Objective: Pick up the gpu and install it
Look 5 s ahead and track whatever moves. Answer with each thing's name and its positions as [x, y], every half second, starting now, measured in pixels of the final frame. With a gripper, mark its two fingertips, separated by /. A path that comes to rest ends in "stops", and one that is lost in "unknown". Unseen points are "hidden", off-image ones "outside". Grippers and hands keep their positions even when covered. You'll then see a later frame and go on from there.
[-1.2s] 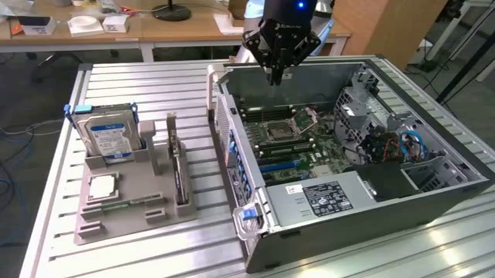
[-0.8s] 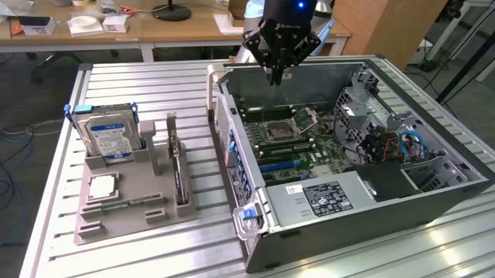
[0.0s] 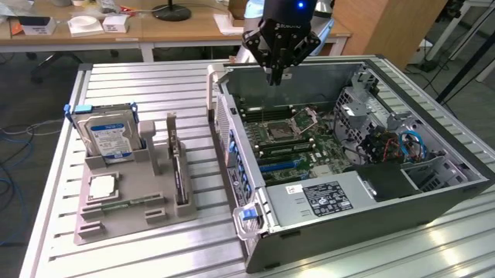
gripper: [275, 84]/[270, 84] [272, 84]/[267, 84] [266, 85]/[261, 85] [260, 85]/[254, 86] [252, 86]/[247, 86] [244, 87]/[239, 87] [235, 88]/[230, 88] [227, 88]/[221, 89] [219, 89]/[213, 89] [212, 89]/[206, 90] [205, 90]/[200, 90]

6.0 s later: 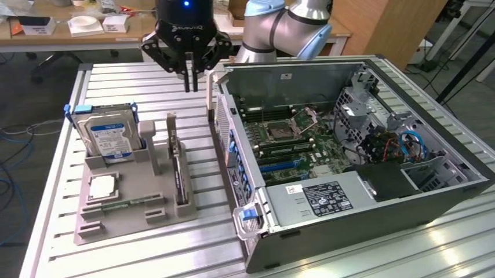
gripper: [194, 91]/[188, 91] [187, 91]/[181, 92] [180, 92]/[174, 92] [173, 92]/[167, 93] [172, 92]/[165, 93] [172, 92]/[165, 93] [172, 92]/[165, 93] [174, 92]/[163, 93] [179, 91]/[158, 93] stops

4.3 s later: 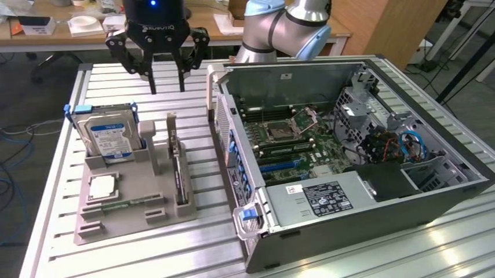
gripper: [181, 91]/[156, 93] [181, 91]/[156, 93] [181, 91]/[156, 93] [181, 94]/[156, 96] [182, 96]/[156, 99] [182, 99]/[156, 101] [182, 101]/[157, 104] [182, 103]/[157, 106] [183, 106]/[157, 108] [182, 108]/[157, 110] [182, 111]/[156, 114]

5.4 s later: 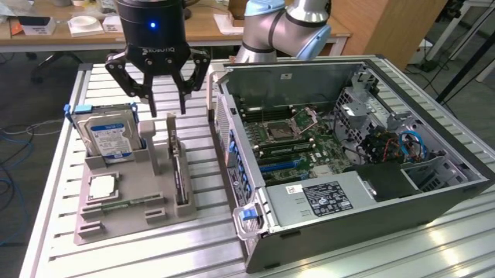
gripper: [182, 114]/[156, 116] [182, 117]/[156, 120] [182, 121]/[156, 124] [182, 125]/[157, 128] [182, 129]/[157, 132] [182, 132]/[158, 135] [183, 136]/[159, 139] [183, 140]/[159, 143] [184, 143]/[160, 146] [184, 147]/[161, 150] [185, 151]/[162, 154]

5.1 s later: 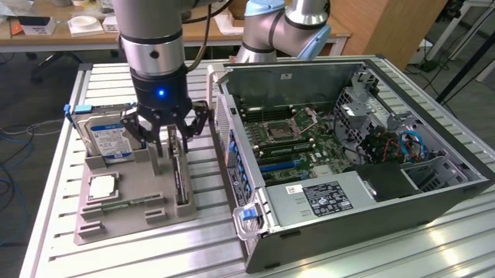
gripper: [185, 152]/[162, 155] [186, 156]/[164, 159] [187, 161]/[165, 164] [187, 165]/[165, 168] [188, 168]/[166, 172] stops

